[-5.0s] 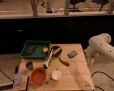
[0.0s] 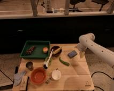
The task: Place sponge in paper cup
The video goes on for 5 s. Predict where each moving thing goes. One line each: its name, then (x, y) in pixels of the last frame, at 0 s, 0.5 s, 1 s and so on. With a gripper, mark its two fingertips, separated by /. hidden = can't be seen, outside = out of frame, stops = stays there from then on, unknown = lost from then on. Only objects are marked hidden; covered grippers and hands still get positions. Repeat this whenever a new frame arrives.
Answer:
robot's right gripper: (80, 57)/(74, 47) (79, 56)/(73, 47) (78, 57)/(72, 48) (77, 58)/(72, 49) (77, 58)/(71, 50) stops

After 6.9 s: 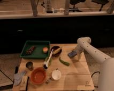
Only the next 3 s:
robot's right gripper: (78, 58)/(71, 50) (78, 58)/(71, 50) (78, 58)/(71, 51) (77, 58)/(70, 50) (75, 57)/(70, 52) (73, 55)/(72, 54) (73, 55)/(72, 55)

